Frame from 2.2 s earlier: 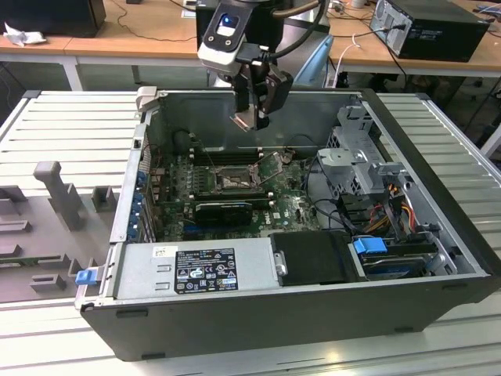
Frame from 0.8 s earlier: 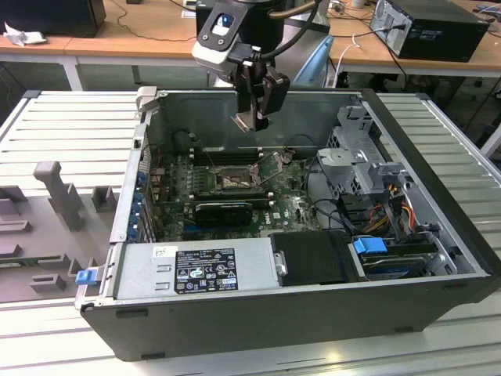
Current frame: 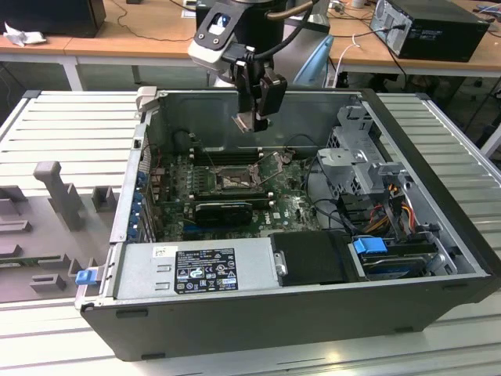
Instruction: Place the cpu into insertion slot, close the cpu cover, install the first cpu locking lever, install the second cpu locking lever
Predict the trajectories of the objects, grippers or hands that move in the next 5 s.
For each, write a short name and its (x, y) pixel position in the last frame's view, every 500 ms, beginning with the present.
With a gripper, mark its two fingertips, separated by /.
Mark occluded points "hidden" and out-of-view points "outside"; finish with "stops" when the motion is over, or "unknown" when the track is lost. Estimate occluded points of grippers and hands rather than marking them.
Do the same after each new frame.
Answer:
silver CPU chip: (252, 121) (252, 122) (252, 123) (253, 124) (253, 125) (253, 127) (253, 130) (253, 132) (253, 134) stops
gripper: (259, 130)/(247, 114) (258, 131)/(248, 114) (257, 132)/(249, 115) (257, 133)/(250, 116) (257, 135)/(250, 118) (256, 137)/(250, 120) (256, 139)/(250, 122) (256, 141)/(250, 124) (256, 142)/(250, 125) (256, 144)/(249, 127) (255, 147)/(249, 130)

